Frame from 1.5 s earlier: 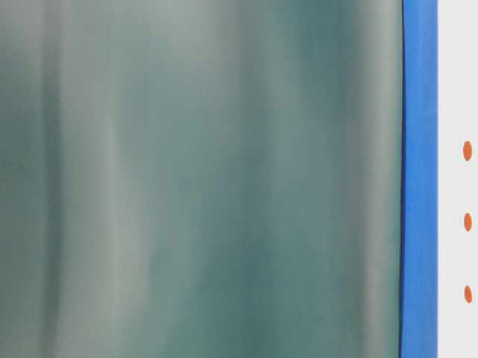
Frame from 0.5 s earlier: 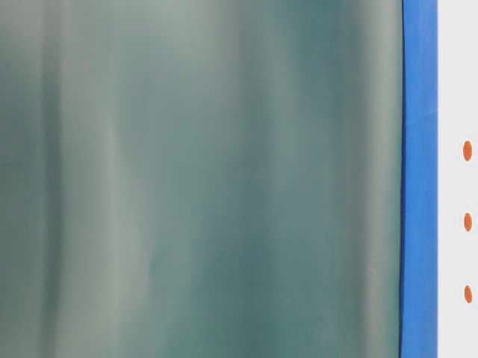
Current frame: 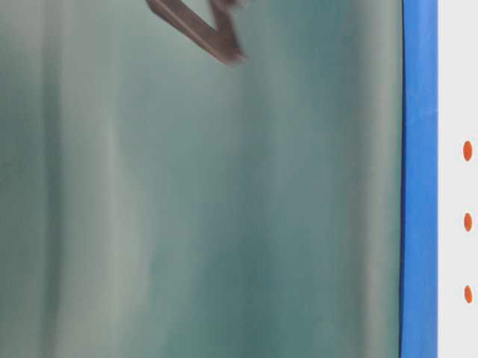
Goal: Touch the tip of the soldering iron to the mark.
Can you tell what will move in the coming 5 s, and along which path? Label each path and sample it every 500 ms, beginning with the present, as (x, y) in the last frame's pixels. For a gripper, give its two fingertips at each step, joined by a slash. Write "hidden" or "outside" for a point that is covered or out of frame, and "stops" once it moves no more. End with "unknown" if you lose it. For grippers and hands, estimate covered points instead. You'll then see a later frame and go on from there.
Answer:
red-handled soldering iron: hidden hidden hidden hidden hidden hidden hidden hidden hidden (344, 209) (341, 190)
robot's right gripper: outside/(208, 47) (383, 87)/(366, 132) outside outside outside outside outside (371, 172)/(368, 174) (366, 174)/(362, 176) (315, 184)/(313, 183) (298, 176)/(295, 175)

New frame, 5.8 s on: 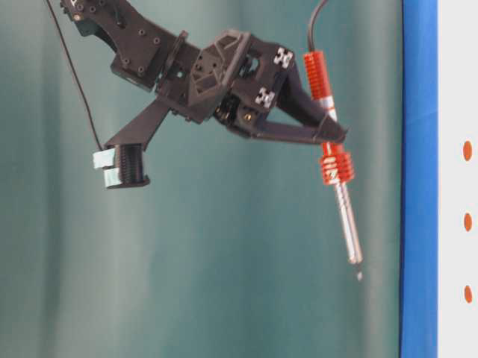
red-handled soldering iron: (335, 159) (341, 151) (348, 156) (392, 167) (435, 176) (435, 176) (435, 176) (411, 174) (354, 169) (332, 142) (315, 110)
robot's right gripper: (318, 140)/(315, 139) (324, 130)/(320, 129) (324, 134)/(320, 133) (387, 151)/(382, 150) (416, 160)/(411, 159) (416, 160)/(410, 159) (416, 159)/(411, 159) (417, 159)/(412, 158) (340, 152)/(336, 151) (290, 145)/(288, 144) (298, 94)/(295, 94)

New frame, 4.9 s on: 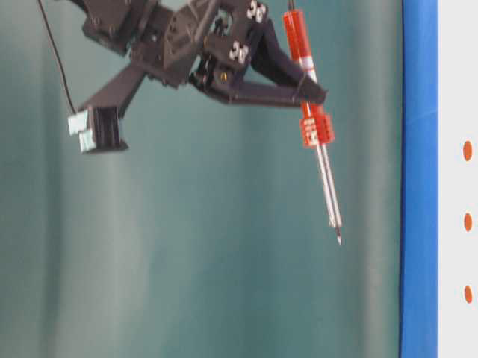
red-handled soldering iron: (314, 122) (316, 92) (323, 86) (359, 89) (413, 96) (434, 99) (434, 99) (426, 98) (371, 96) (272, 96) (273, 84)
robot's right gripper: (298, 106)/(295, 106) (300, 68)/(297, 69) (301, 68)/(298, 69) (349, 72)/(344, 73) (416, 84)/(411, 84) (417, 84)/(412, 85) (418, 84)/(412, 84) (418, 84)/(413, 85) (343, 86)/(339, 86) (258, 77)/(256, 77) (259, 76)/(256, 76)

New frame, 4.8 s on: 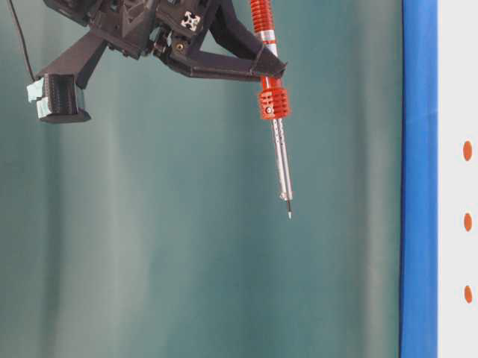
red-handled soldering iron: (273, 95) (274, 65) (275, 46) (323, 37) (405, 34) (420, 34) (434, 34) (438, 34) (438, 34) (425, 33) (276, 44)
robot's right gripper: (258, 76)/(256, 76) (257, 53)/(255, 53) (260, 16)/(258, 17) (296, 14)/(293, 16) (388, 17)/(383, 19) (425, 15)/(420, 17) (424, 15)/(418, 17) (424, 15)/(419, 17) (424, 16)/(419, 17) (414, 15)/(409, 17) (265, 24)/(263, 25)

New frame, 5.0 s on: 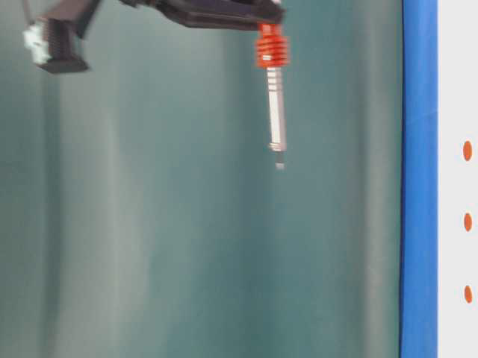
red-handled soldering iron: (272, 45) (250, 40) (249, 32) (312, 16) (362, 28) (363, 152) (365, 257) (372, 277) hidden hidden hidden
robot's right gripper: (261, 24)/(259, 25) (237, 17)/(236, 18) (236, 5)/(235, 6) outside outside outside (343, 224)/(334, 218) (362, 234)/(352, 227) outside outside outside

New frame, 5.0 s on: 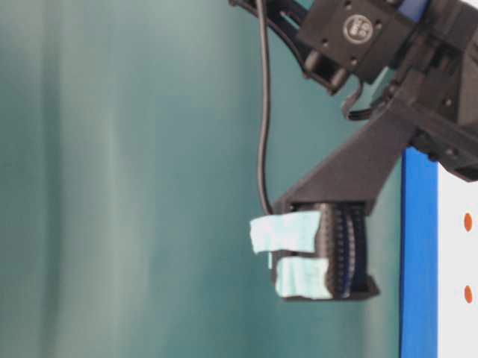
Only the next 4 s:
robot's right gripper: outside outside outside (430, 159)/(380, 136) (326, 122)/(298, 111) (295, 171)/(273, 142) (256, 151)/(245, 124) (159, 36)/(172, 32) outside

